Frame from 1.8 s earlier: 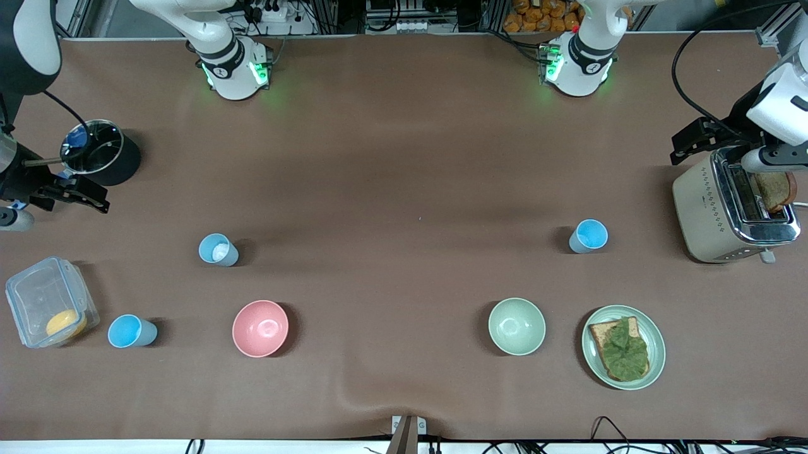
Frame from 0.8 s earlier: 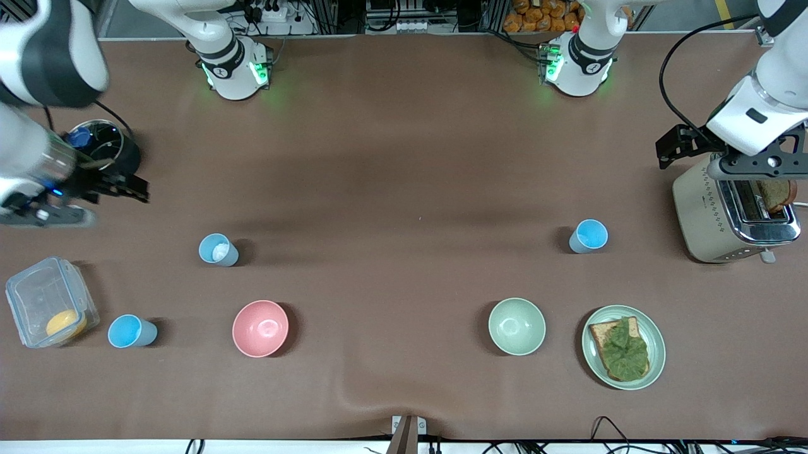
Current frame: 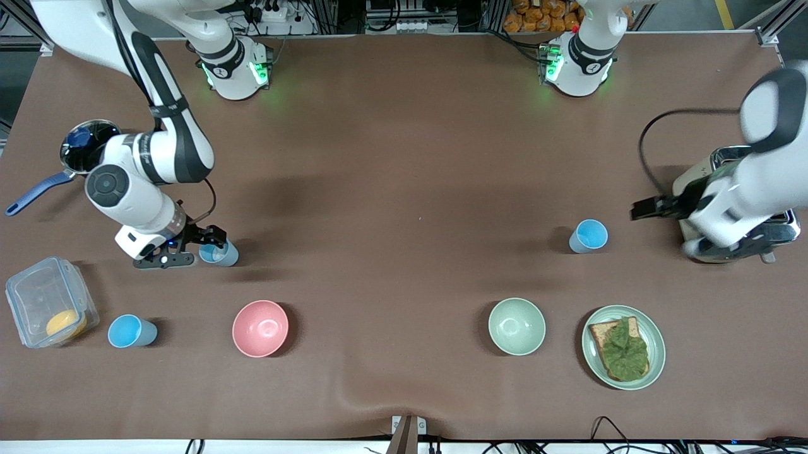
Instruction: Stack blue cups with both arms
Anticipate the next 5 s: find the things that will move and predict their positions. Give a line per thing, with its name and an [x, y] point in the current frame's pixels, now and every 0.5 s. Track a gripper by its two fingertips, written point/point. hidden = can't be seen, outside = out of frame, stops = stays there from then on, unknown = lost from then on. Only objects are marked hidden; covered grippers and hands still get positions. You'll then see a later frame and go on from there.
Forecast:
blue cup with white inside: [218, 250] [219, 250] [220, 246] [241, 233] [316, 222] [386, 227] [401, 229] stops
plain blue cup: [588, 236] [588, 236] [588, 236] [588, 236] [588, 236] [588, 236] [590, 240] [584, 245] [555, 244] [527, 242] [513, 239]
robot's left gripper: [634, 216]/[675, 215] [609, 230]/[646, 229] [599, 239]/[634, 237] [593, 239]/[626, 236] [591, 238]/[623, 234] [587, 239]/[617, 235] [594, 239]/[605, 237] [606, 245]/[607, 244] [592, 244]/[593, 244] [531, 237]/[533, 236] [526, 236]/[528, 235]
robot's right gripper: [184, 247]/[219, 245] [191, 252]/[224, 250] [208, 250]/[215, 250] [215, 235]/[216, 235] [318, 219]/[319, 220] [386, 231]/[387, 232] [391, 226]/[393, 227] [377, 217]/[401, 226] [295, 196]/[332, 211] [193, 218]/[235, 222] [143, 252]/[182, 248]

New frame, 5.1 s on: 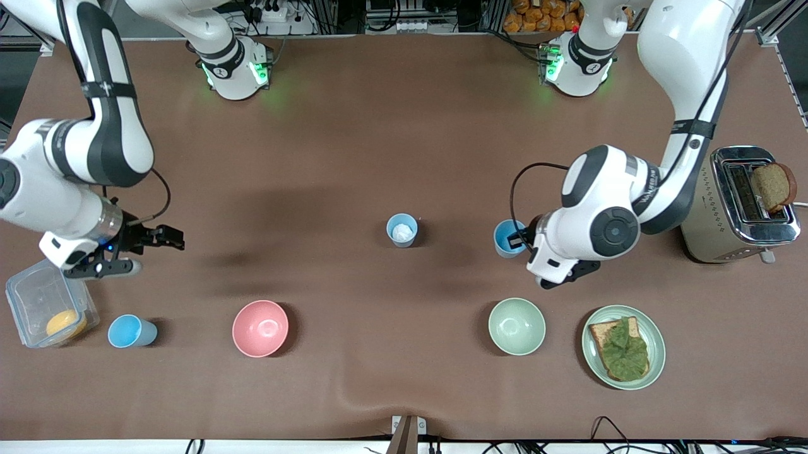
plain blue cup: [510, 238] [469, 232] [430, 219] [405, 213] [398, 212] [400, 218] [401, 225] stops
robot's left gripper: [520, 234]/[522, 233] [479, 227]/[481, 227] [440, 211]/[442, 211] [413, 207]/[414, 206] [407, 205]/[409, 204] [410, 212]/[411, 211] [402, 221]/[416, 213] [412, 243]/[446, 229] [496, 278]/[533, 260] [597, 251]/[642, 237] [644, 209]/[696, 203]
robot's right gripper: [143, 250]/[181, 246] [100, 196]/[138, 193] [67, 182]/[110, 178] [22, 186]/[72, 184] [17, 202]/[69, 199] [33, 202]/[83, 198] [41, 202]/[91, 197] [49, 205]/[98, 200] [54, 206]/[103, 200] [57, 206]/[106, 200] [65, 206]/[113, 199]

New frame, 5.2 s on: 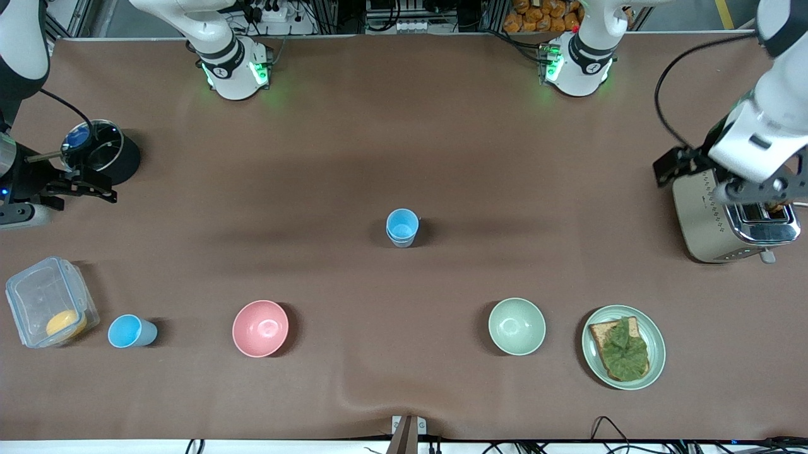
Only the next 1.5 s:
robot's left gripper: [660, 183]/[714, 178] [670, 160]/[724, 158] [683, 158]/[738, 157] [691, 160]/[746, 158]

